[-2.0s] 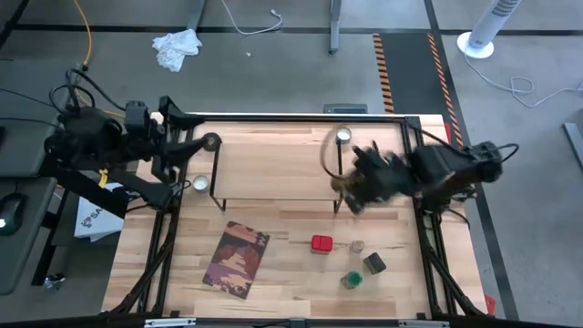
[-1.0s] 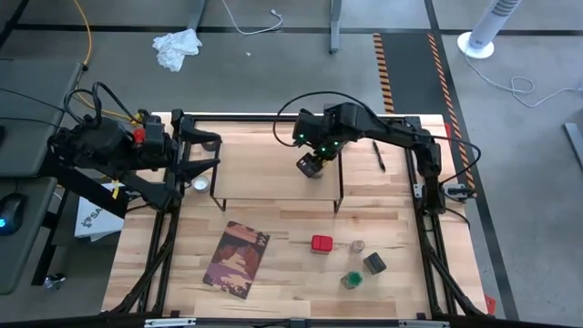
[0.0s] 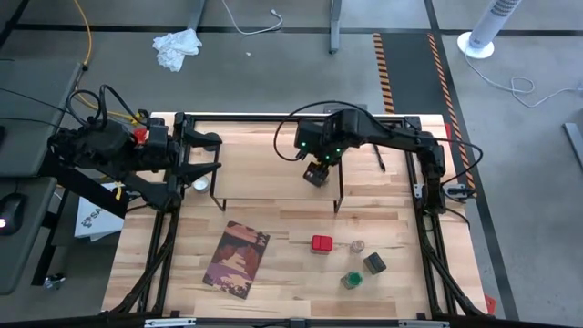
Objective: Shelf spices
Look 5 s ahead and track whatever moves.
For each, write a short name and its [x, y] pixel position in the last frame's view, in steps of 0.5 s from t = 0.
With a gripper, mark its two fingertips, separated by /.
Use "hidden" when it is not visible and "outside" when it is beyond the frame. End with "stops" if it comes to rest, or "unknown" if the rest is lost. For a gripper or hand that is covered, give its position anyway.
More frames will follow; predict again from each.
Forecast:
robot's left gripper: [223, 142]/[222, 164] [224, 145]/[223, 166] [224, 145]/[223, 166] [224, 146]/[223, 166] [225, 151]/[223, 171] [225, 151]/[224, 172] [226, 151]/[224, 172] [230, 150]/[231, 171] [228, 141]/[231, 161] [229, 141]/[232, 161] [242, 137]/[250, 155]
robot's right gripper: [316, 172]/[324, 160] [318, 171]/[325, 159] [321, 166]/[329, 154] [314, 167]/[323, 155] [323, 173]/[331, 160] [323, 168]/[332, 155] [315, 162]/[324, 150] [327, 158]/[336, 145] [337, 194]/[344, 181] [363, 253]/[370, 246] [370, 259]/[378, 253]

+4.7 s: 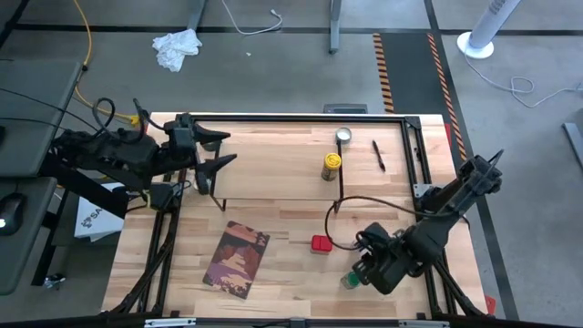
yellow-lidded spice jar: [331, 167] [331, 167] [331, 167] [331, 167] [331, 167] [326, 167] [320, 167] [315, 168] [306, 165] stops
robot's left gripper: [231, 135]/[237, 154] [246, 138]/[255, 154] [246, 148]/[252, 164] [254, 156]/[257, 171] [253, 157]/[258, 172] [251, 149]/[257, 165] [241, 127]/[249, 144] [225, 115]/[234, 130] [215, 120]/[224, 135] [220, 125]/[229, 139] [223, 130]/[232, 141]
robot's right gripper: [365, 261]/[372, 255] [373, 252]/[381, 245] [372, 253]/[390, 244] [371, 269]/[388, 258] [371, 267]/[388, 255] [359, 219]/[375, 213] [353, 169]/[353, 169] [325, 167]/[325, 167] [344, 218]/[344, 218] [377, 271]/[391, 266] [373, 269]/[389, 261]

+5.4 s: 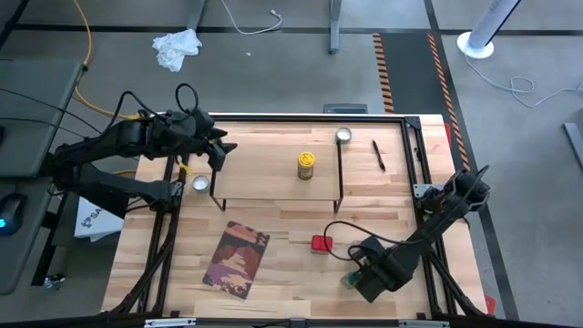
robot's left gripper: [227, 133]/[237, 144] [236, 141]/[244, 153] [232, 139]/[238, 154] [230, 133]/[235, 149] [231, 135]/[236, 151] [231, 135]/[237, 151] [231, 135]/[237, 151] [230, 132]/[236, 148] [227, 139]/[232, 154] [228, 148]/[231, 163] [240, 174]/[246, 189]
robot's right gripper: [371, 271]/[385, 262] [371, 263]/[377, 259] [344, 201]/[353, 198] [328, 162]/[337, 161] [328, 173]/[337, 170] [326, 175]/[334, 171] [323, 170]/[333, 165] [322, 167]/[339, 156] [333, 199]/[347, 184] [330, 246]/[344, 230] [318, 251]/[330, 234]

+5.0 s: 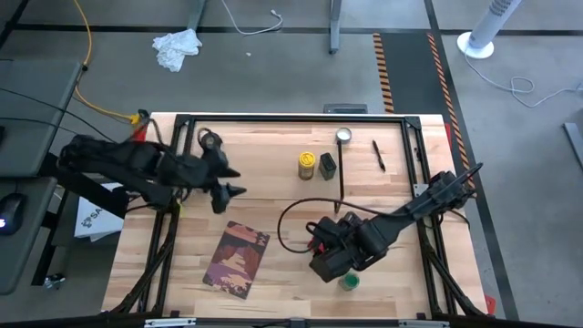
green-lidded spice jar: [349, 282] [349, 282] [349, 282] [349, 282] hidden hidden hidden hidden hidden hidden [303, 186]
robot's left gripper: [240, 174]/[246, 189] [249, 195]/[255, 210] [233, 173]/[238, 189] [220, 157]/[226, 173] [220, 158]/[226, 173] [221, 162]/[227, 176] [222, 163]/[228, 177] [226, 166]/[232, 180] [219, 156]/[224, 172] [207, 151]/[212, 167] [206, 146]/[212, 161]
robot's right gripper: [318, 251]/[330, 234] [321, 258]/[335, 242] [325, 256]/[342, 243] [329, 266]/[346, 254] [343, 282]/[360, 270] [342, 281]/[356, 265] [342, 289]/[356, 274] [339, 289]/[349, 278] [314, 247]/[323, 237] [279, 180]/[288, 175] [286, 179]/[299, 171]

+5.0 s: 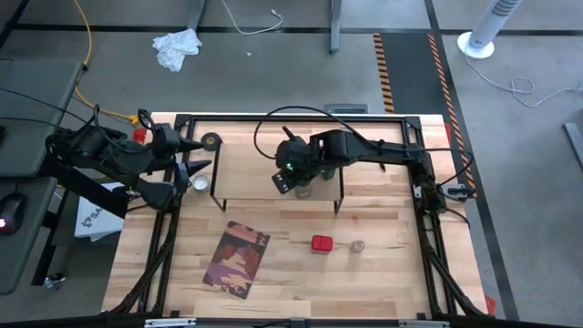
green-lidded spice jar: [303, 186] [305, 186] [305, 186] [304, 186] [284, 170] [282, 166] stops
robot's left gripper: [206, 146]/[212, 161] [205, 144]/[212, 159] [210, 147]/[217, 162] [215, 158]/[222, 172] [215, 157]/[222, 172] [216, 172]/[221, 187] [217, 183]/[223, 196] [218, 182]/[223, 195] [218, 181]/[223, 196] [218, 180]/[223, 195] [218, 185]/[221, 200]
robot's right gripper: [286, 179]/[299, 171] [281, 163]/[292, 152] [314, 191]/[315, 191] [318, 191]/[318, 191] [293, 181]/[293, 181] [292, 209]/[292, 209] [312, 231]/[317, 224] [313, 252]/[322, 236] [322, 259]/[326, 240] [317, 256]/[321, 238] [326, 257]/[329, 238]

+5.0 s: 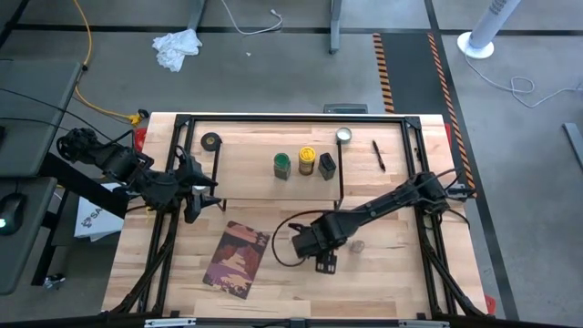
red-lidded spice tin: hidden hidden hidden hidden hidden [294, 186] [294, 185] [292, 186] [275, 180] [265, 175] [265, 174]
robot's left gripper: [218, 185]/[221, 200] [218, 183]/[222, 198] [218, 183]/[222, 197] [211, 187]/[216, 201] [213, 187]/[218, 201] [213, 187]/[219, 201] [214, 184]/[220, 198] [215, 181]/[223, 194] [225, 197]/[232, 208] [225, 191]/[234, 201] [226, 196]/[234, 206]
robot's right gripper: [326, 257]/[329, 238] [315, 262]/[319, 244] [311, 262]/[314, 247] [273, 216]/[278, 203] [296, 198]/[301, 184] [287, 187]/[292, 170] [309, 187]/[312, 183] [307, 194]/[307, 194] [274, 188]/[274, 188] [259, 182]/[259, 182] [264, 197]/[264, 197]

